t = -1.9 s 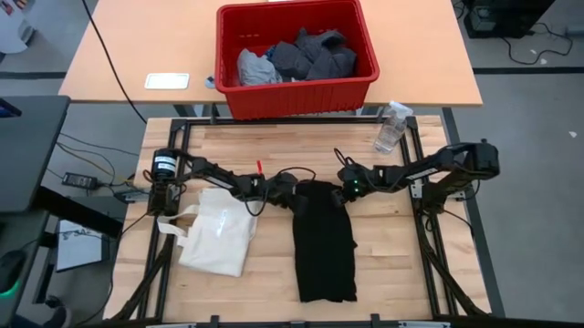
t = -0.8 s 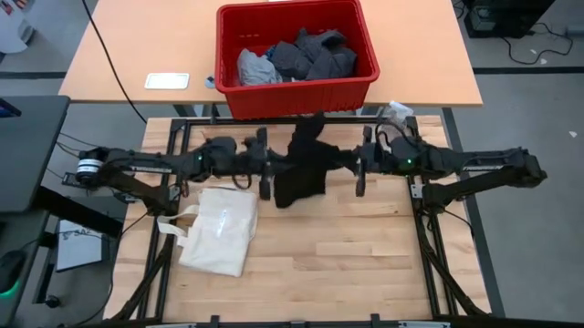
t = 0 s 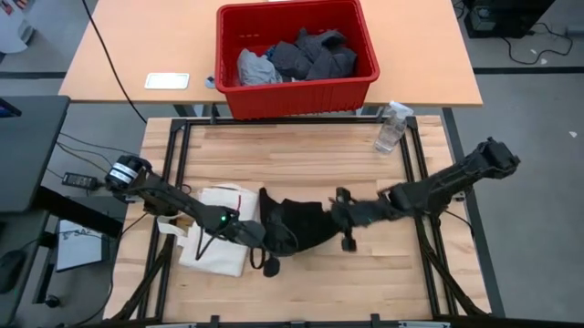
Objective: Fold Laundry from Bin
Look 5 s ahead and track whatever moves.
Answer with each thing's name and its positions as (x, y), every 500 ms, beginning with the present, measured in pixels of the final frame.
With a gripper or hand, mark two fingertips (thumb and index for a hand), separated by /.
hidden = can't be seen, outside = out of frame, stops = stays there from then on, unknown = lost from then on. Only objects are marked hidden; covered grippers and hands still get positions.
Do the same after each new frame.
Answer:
black garment: (294, 225) (284, 215) (282, 211) (281, 211) (299, 189) (336, 167) (348, 161) stops
hand on the left: outside outside outside outside outside outside outside outside (232, 305)/(220, 297) (228, 311)/(217, 302) (221, 320)/(211, 310)
hand on the right: outside outside outside outside outside outside outside outside (364, 322)/(377, 314) (361, 315)/(374, 307) (354, 294)/(370, 285)
robot's left gripper: (301, 246)/(301, 247) (263, 213)/(264, 213) (259, 203)/(265, 205) (254, 185)/(262, 188) (252, 172)/(259, 176) (260, 150)/(266, 154) (254, 99)/(260, 103) (256, 79)/(262, 84) (261, 76)/(266, 83) (254, 82)/(260, 88) (244, 101)/(249, 107)
robot's right gripper: (320, 224)/(320, 222) (297, 201)/(297, 200) (293, 184)/(297, 178) (282, 209)/(283, 205) (299, 202)/(299, 202) (341, 172)/(341, 172) (349, 165)/(349, 164) (326, 119)/(329, 115) (323, 70)/(330, 66) (315, 69)/(323, 65) (329, 52)/(338, 48)

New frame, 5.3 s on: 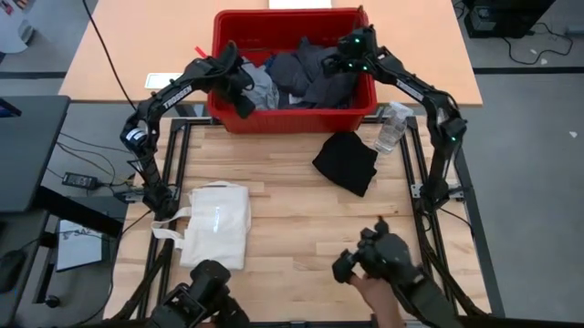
dark grey shorts: (314, 75) (313, 73) (312, 68) (312, 57) (316, 68) (335, 169) (307, 243) (302, 234) (298, 226) stops
hand on the left: (216, 323)/(207, 314) (220, 319)/(211, 309) (214, 318)/(203, 310) (202, 324)/(191, 319) outside outside outside outside outside outside outside
hand on the right: (350, 277)/(369, 268) (339, 270)/(357, 258) (349, 262)/(364, 254) (355, 261)/(370, 252) outside outside outside outside outside outside outside
robot's left gripper: (243, 104)/(248, 109) (247, 90)/(253, 95) (247, 66)/(254, 72) (239, 58)/(246, 64) (241, 70)/(247, 75) (251, 119)/(255, 128) (246, 181)/(249, 194) (251, 195)/(253, 207) (258, 251)/(253, 261) (267, 256)/(259, 259) (272, 254)/(264, 252)
robot's right gripper: (321, 61)/(330, 58) (313, 79)/(324, 74) (319, 77)/(320, 76) (325, 25)/(327, 24) (328, 41)/(328, 39) (330, 151)/(330, 150) (303, 221)/(303, 219) (303, 191)/(311, 182) (321, 216)/(324, 206) (339, 253)/(342, 241) (345, 265)/(350, 255)

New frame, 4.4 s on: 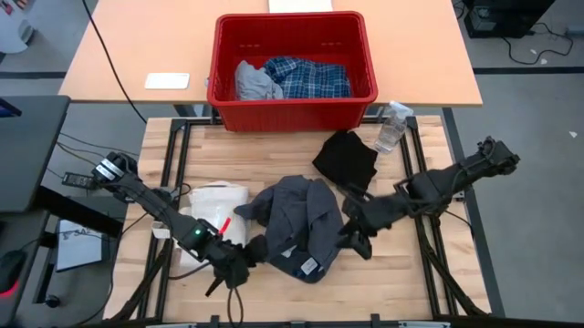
dark grey shorts: (297, 226) (298, 226) (300, 227) (300, 226) (300, 223) (302, 219) (308, 211) (312, 200) (308, 199) (301, 217) (300, 232)
robot's left gripper: (265, 260)/(256, 264) (268, 252)/(260, 251) (271, 255)/(267, 254) (278, 250)/(278, 251) (274, 228)/(274, 228) (273, 218)/(273, 218) (261, 198)/(261, 198) (231, 160)/(231, 160) (237, 176)/(237, 176) (245, 233)/(245, 233) (246, 236)/(246, 236)
robot's right gripper: (335, 247)/(338, 235) (345, 265)/(350, 254) (344, 263)/(350, 255) (340, 257)/(347, 248) (336, 273)/(340, 258) (339, 251)/(345, 241) (366, 217)/(366, 217) (386, 172)/(387, 172) (377, 193)/(378, 193) (360, 255)/(360, 254) (346, 228)/(351, 217)

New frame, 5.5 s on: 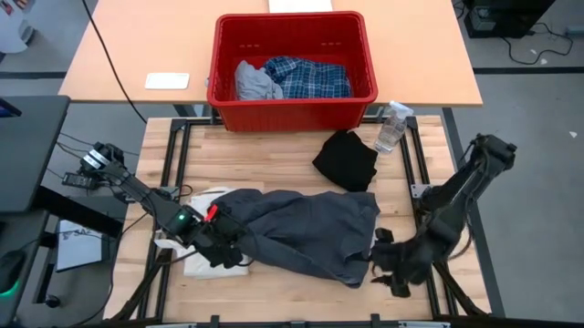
dark grey shorts: (301, 233) (301, 233) (301, 232) (302, 226) (312, 229) (307, 246) (297, 261) (295, 245) (295, 229) (294, 221) (293, 213)
robot's left gripper: (244, 233)/(244, 233) (244, 235)/(244, 235) (244, 234)/(244, 234) (252, 228)/(252, 228) (247, 202)/(247, 203) (215, 235)/(215, 235) (240, 226)/(240, 226) (247, 192)/(247, 192) (295, 173)/(295, 174) (300, 182)/(300, 182) (298, 180)/(297, 181)
robot's right gripper: (370, 281)/(366, 262) (354, 294)/(353, 275) (350, 279)/(350, 277) (355, 247)/(354, 245) (373, 204)/(373, 202) (407, 248)/(406, 246) (368, 235)/(367, 234) (365, 220)/(364, 219) (310, 197)/(309, 196) (300, 176)/(298, 168) (298, 168)/(297, 150)

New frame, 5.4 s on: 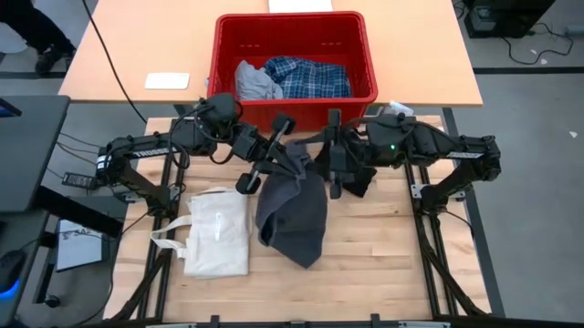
dark grey shorts: (293, 206) (292, 206) (290, 206) (290, 206) (293, 209) (296, 205) (312, 169) (322, 156) (322, 152) stops
robot's left gripper: (298, 179)/(297, 180) (299, 170)/(299, 171) (301, 166)/(300, 167) (300, 129)/(295, 141) (306, 143)/(301, 154) (303, 136)/(298, 147) (280, 119)/(277, 129) (289, 146)/(288, 164) (288, 150)/(294, 164) (298, 144)/(307, 165) (300, 140)/(309, 161)
robot's right gripper: (295, 158)/(295, 138) (290, 172)/(287, 155) (287, 167)/(286, 165) (298, 152)/(297, 150) (299, 157)/(298, 155) (302, 144)/(302, 142) (338, 100)/(339, 98) (342, 94)/(343, 93) (343, 87)/(344, 87) (341, 87)/(343, 86) (338, 87)/(339, 86)

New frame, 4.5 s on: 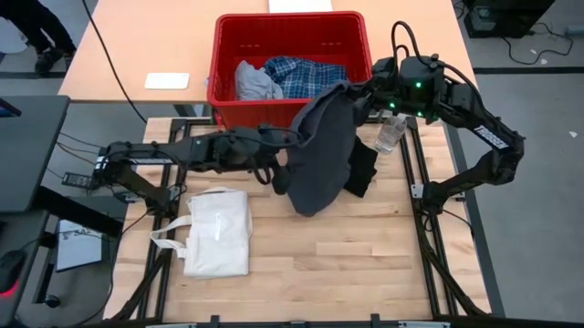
dark grey shorts: (323, 149) (321, 148) (319, 146) (320, 143) (320, 141) (320, 141) (320, 142) (310, 143) (304, 142) (302, 146) (308, 149)
robot's left gripper: (298, 144)/(307, 165) (300, 140)/(309, 161) (306, 137)/(316, 158) (313, 130)/(323, 151) (314, 123)/(324, 139) (316, 123)/(322, 132) (317, 124)/(317, 125) (303, 122)/(305, 126) (303, 129)/(303, 130) (293, 129)/(295, 134) (285, 130)/(290, 139)
robot's right gripper: (341, 87)/(343, 86) (338, 87)/(339, 86) (339, 82)/(340, 81) (339, 81)/(341, 80) (339, 81)/(341, 80) (339, 82)/(341, 81) (339, 86)/(340, 85) (339, 97)/(340, 96) stops

